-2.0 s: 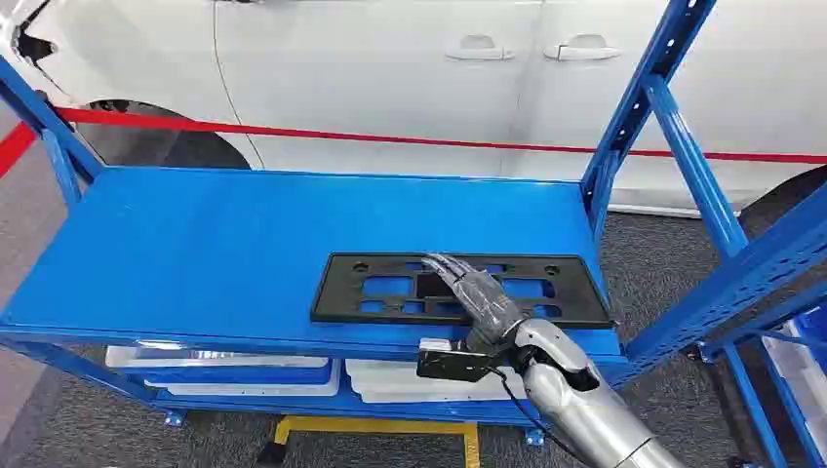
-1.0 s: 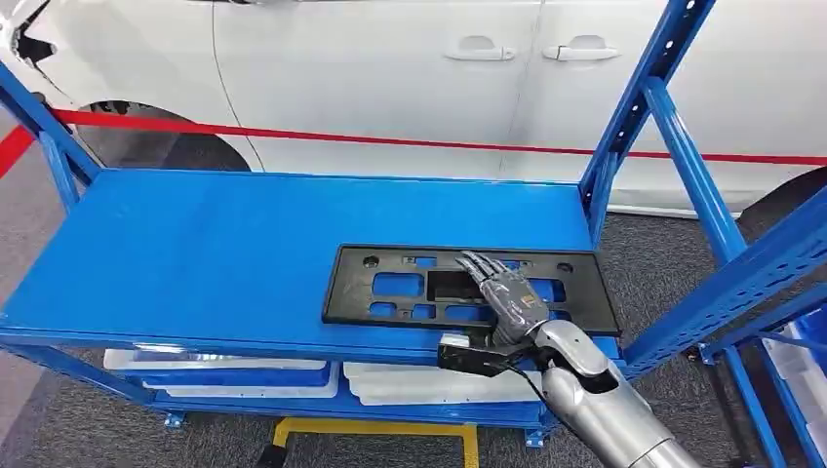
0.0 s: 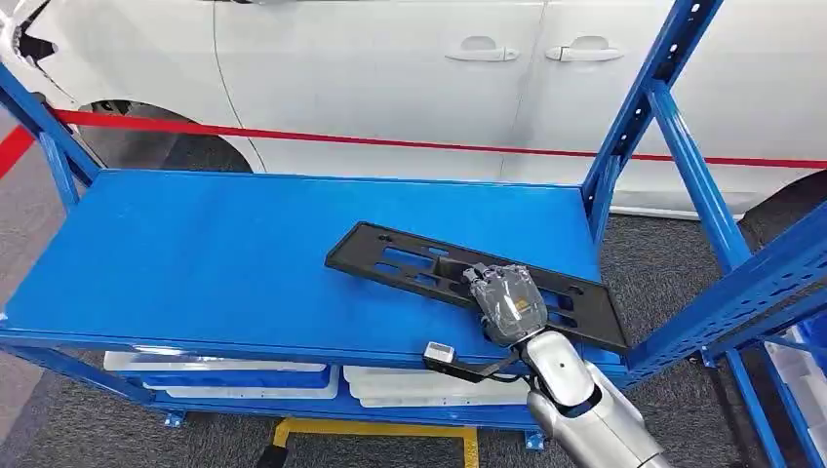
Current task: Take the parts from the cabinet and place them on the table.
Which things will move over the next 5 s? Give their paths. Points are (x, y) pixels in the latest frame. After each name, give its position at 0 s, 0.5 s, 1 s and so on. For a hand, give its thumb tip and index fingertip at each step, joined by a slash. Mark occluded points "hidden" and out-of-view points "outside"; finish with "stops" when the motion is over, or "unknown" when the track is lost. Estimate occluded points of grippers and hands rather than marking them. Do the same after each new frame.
black license plate holder: (479, 283) (436, 274) (405, 264) (383, 254) (376, 255) (380, 263) (388, 253) (390, 252) (385, 250) (370, 243) (365, 236)
robot hand: (481, 303)/(465, 271) (446, 302)/(427, 271) (417, 296)/(396, 266) (393, 288)/(369, 258) (386, 289)/(361, 258) (390, 296)/(365, 265) (399, 281)/(377, 251) (402, 280)/(381, 249) (400, 278)/(378, 247) (391, 273)/(371, 243) (394, 268)/(373, 237)

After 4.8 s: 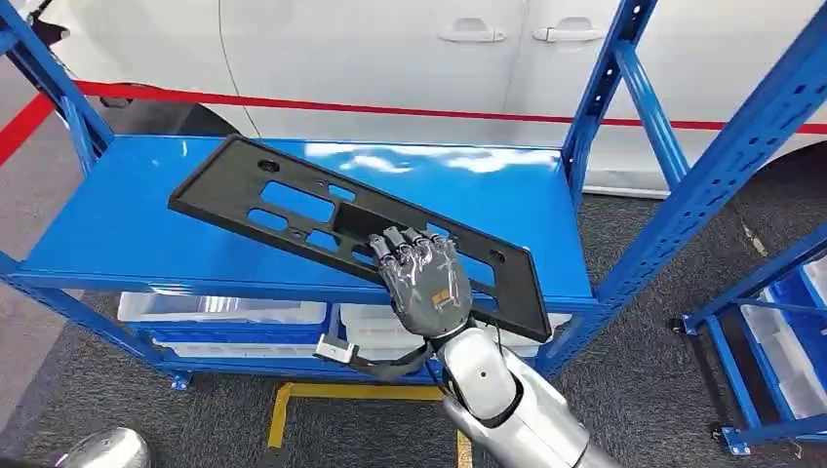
black license plate holder: (366, 237) (364, 234) (363, 232) (362, 230) (364, 228) (365, 229) (363, 230) (363, 229) (372, 232) (385, 235) (398, 236)
robot hand: (393, 269)/(372, 238) (395, 266)/(375, 235) (396, 264)/(376, 232) (396, 262)/(375, 230) (398, 259)/(378, 228) (398, 258)/(379, 226) (397, 257)/(377, 226) (399, 257)/(379, 226) (410, 260)/(391, 229) (420, 264)/(404, 232) (430, 266)/(417, 234)

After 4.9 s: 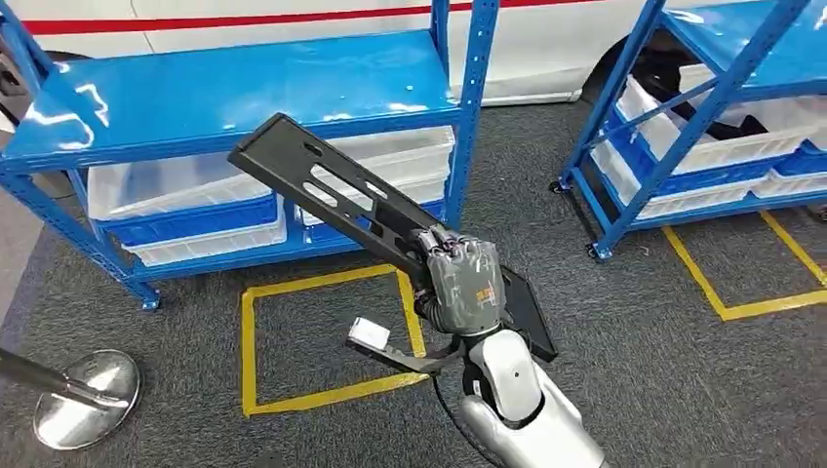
black license plate holder: (395, 237) (406, 234) (411, 238) (413, 240) (413, 241) stops
robot hand: (428, 266)/(415, 234) (438, 265)/(427, 232) (443, 270)/(430, 238) (444, 274)/(431, 241) (445, 275)/(432, 243) (445, 277)/(432, 244) stops
human hand: outside outside outside outside outside outside outside (788, 220)/(800, 221) (731, 193)/(741, 193) (659, 160)/(667, 158) (586, 130)/(593, 127)

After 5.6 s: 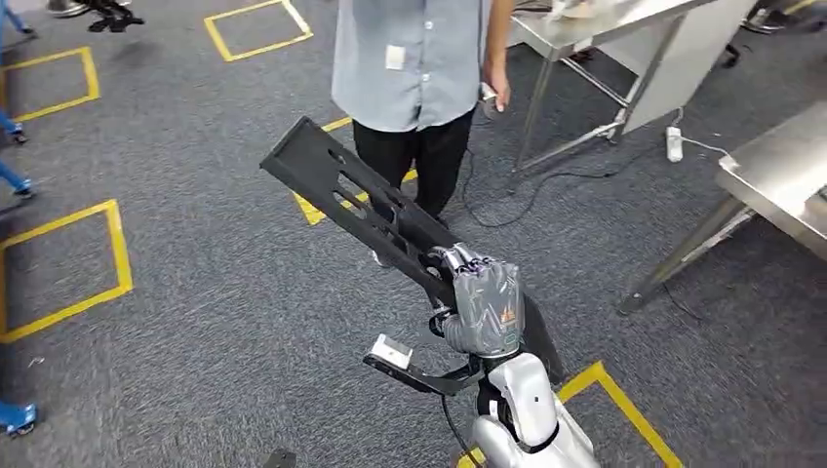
human hand: (499, 110)/(505, 106) (444, 101)/(449, 97) (369, 104)/(374, 100) (311, 107)/(316, 103) (244, 124)/(246, 120) (171, 148)/(172, 142) (99, 181)/(100, 175) (57, 204)/(57, 197) (50, 208)/(50, 200) outside outside

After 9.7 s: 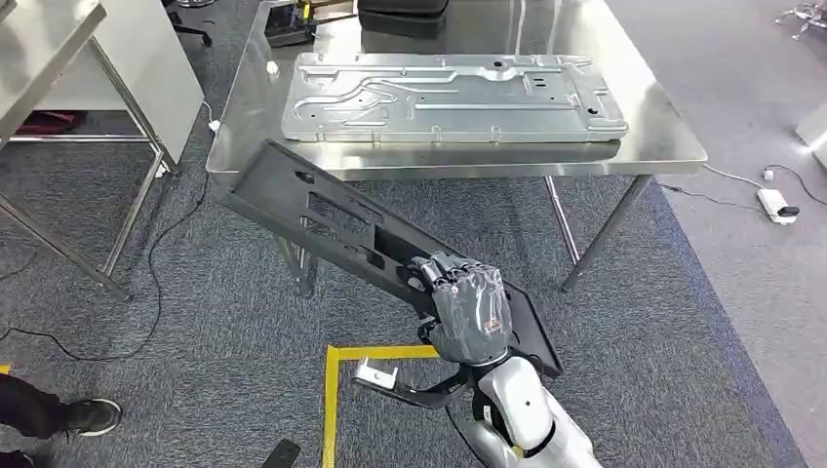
black license plate holder: (393, 257) (393, 262) (400, 263) (415, 265) (424, 264) (434, 259) (443, 245) (445, 264) (459, 270) (463, 217) (488, 165)
robot hand: (429, 290)/(412, 260) (429, 296)/(412, 266) (435, 298)/(418, 268) (447, 299)/(431, 269) (456, 299)/(442, 269) (467, 297)/(455, 266) (483, 284)/(472, 252) (487, 278)/(478, 240) (488, 251)/(477, 209) (491, 199)/(486, 154) (503, 146)/(498, 98)

